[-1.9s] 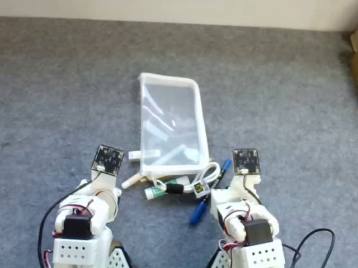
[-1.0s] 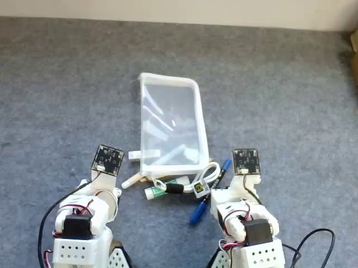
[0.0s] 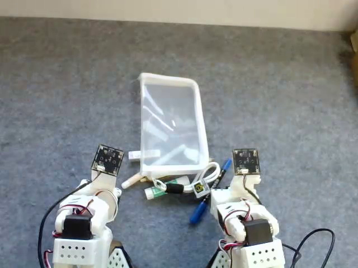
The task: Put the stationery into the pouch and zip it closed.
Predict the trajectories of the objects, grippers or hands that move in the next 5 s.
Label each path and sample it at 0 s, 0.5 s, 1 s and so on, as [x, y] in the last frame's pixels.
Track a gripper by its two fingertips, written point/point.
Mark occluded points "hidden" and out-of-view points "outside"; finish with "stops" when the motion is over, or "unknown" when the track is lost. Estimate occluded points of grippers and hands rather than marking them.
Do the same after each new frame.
green and white glue stick: [167, 188] [167, 188] [167, 188] [167, 188] [167, 188] [167, 188] [167, 188] [167, 188] [167, 188] [165, 189] [160, 191]
right gripper: [225, 200]/[229, 200] [225, 200]/[229, 200] [225, 200]/[229, 200] [225, 198]/[229, 198] [210, 187]/[215, 185] [195, 175]/[200, 172] [186, 181]/[194, 172] [178, 191]/[190, 175] [175, 197]/[188, 178] [177, 197]/[188, 182] [179, 195]/[186, 184]

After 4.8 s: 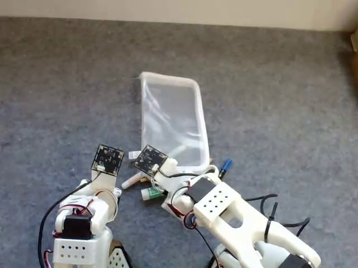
translucent zip pouch: [173, 124] [173, 124] [175, 124] [177, 123] [179, 122] [181, 122] [181, 122] stops
green and white glue stick: [163, 190] [156, 192] [153, 193] stops
left gripper: [103, 194]/[107, 194] [103, 194]/[107, 194] [103, 194]/[107, 194] [103, 194]/[107, 194] [103, 194]/[107, 194] [103, 193]/[107, 193] [102, 171]/[106, 172] [113, 155]/[117, 156] [130, 145]/[134, 145] [147, 147]/[158, 151] [151, 155]/[167, 161]
right gripper: [179, 196]/[187, 184] [178, 192]/[183, 185] [175, 187]/[179, 182] [170, 180]/[176, 175] [167, 176]/[174, 170] [171, 172]/[178, 166] stops

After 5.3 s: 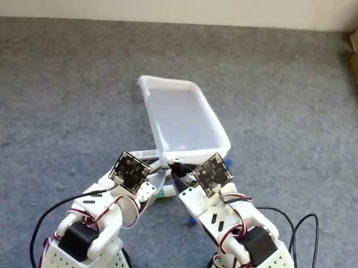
translucent zip pouch: [182, 121] [183, 122] [182, 115] [192, 121] [188, 123] [174, 120] [166, 116] [165, 114] [165, 113] [166, 115] [167, 119]
white coiled zipper lanyard: [192, 180] [192, 180] [191, 180] [191, 180] [190, 180] [194, 178] [201, 174] [202, 177] [202, 181] [202, 184] [204, 185]
left gripper: [150, 162]/[166, 168] [156, 153]/[170, 165] [153, 147]/[158, 149] [148, 145]/[152, 147] [137, 141]/[141, 143] [123, 138]/[127, 139] [118, 136]/[122, 138] [116, 135]/[127, 138] [113, 134]/[133, 140] [114, 133]/[134, 140] [117, 132]/[131, 140]
right gripper: [172, 171]/[179, 165] [172, 171]/[179, 165] [172, 171]/[179, 165] [172, 171]/[179, 165] [172, 172]/[179, 165] [176, 170]/[183, 163] [183, 166]/[190, 159] [184, 169]/[192, 162] [184, 173]/[192, 167] stops

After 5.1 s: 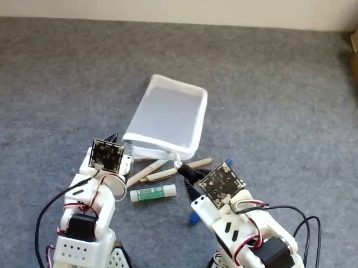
translucent zip pouch: [167, 120] [161, 121] [144, 122] [139, 123] [134, 116] [129, 109] [126, 105] stops
white coiled zipper lanyard: [205, 185] [200, 186] [182, 192] [177, 185] [162, 162] [147, 140] [142, 129] [142, 126] [145, 127] stops
left gripper: [118, 132]/[130, 140] [117, 138]/[121, 140] [107, 143]/[111, 145] [101, 138]/[105, 139] [95, 126]/[99, 127] [90, 114]/[93, 115] [88, 109]/[92, 109] stops
right gripper: [185, 176]/[192, 169] [185, 176]/[198, 165] [190, 173]/[223, 149] [199, 169]/[226, 153] [205, 168]/[232, 159] [211, 168]/[238, 165] [213, 169]/[239, 169] [214, 170]/[236, 172] [215, 170]/[231, 171] [217, 170]/[226, 171] [218, 161]/[225, 161]

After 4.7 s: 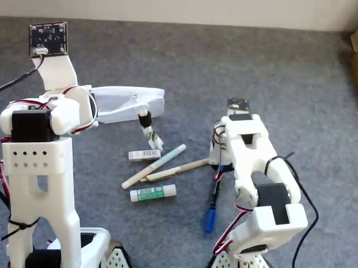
blue marker: [215, 195] [216, 180] [208, 158] [187, 133] [170, 116] [148, 98] [124, 93] [120, 100] [118, 111] [116, 111] [115, 106]
right gripper: [217, 170]/[224, 171] [219, 154]/[226, 155] [210, 130]/[218, 130] [186, 105]/[197, 102] [168, 91]/[179, 87] [147, 78]/[159, 73] [119, 81]/[131, 73] [110, 93]/[119, 86] [105, 117]/[112, 109] [104, 129]/[114, 113] [107, 131]/[124, 104]

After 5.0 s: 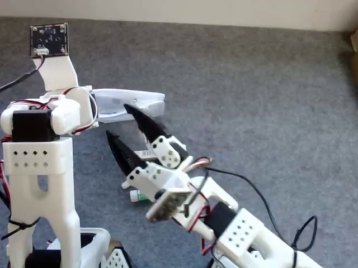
green and white glue stick: [153, 193] [153, 193] [153, 193] [153, 193] [153, 193] [153, 193] [153, 193] [153, 195] [155, 201] [155, 203] [156, 204]
cream and tan pen: [177, 170] [177, 170] [177, 170] [177, 170] [177, 170] [177, 170] [177, 170] [177, 171] [180, 172] [180, 160] [181, 149]
right gripper: [107, 131]/[124, 104] [133, 147]/[151, 122] [153, 153]/[173, 137] [173, 159]/[195, 153] [187, 158]/[205, 167] [193, 157]/[208, 168] [198, 156]/[210, 169] [200, 156]/[207, 166] [202, 153]/[206, 159] [201, 135]/[205, 140] [198, 121]/[203, 125]

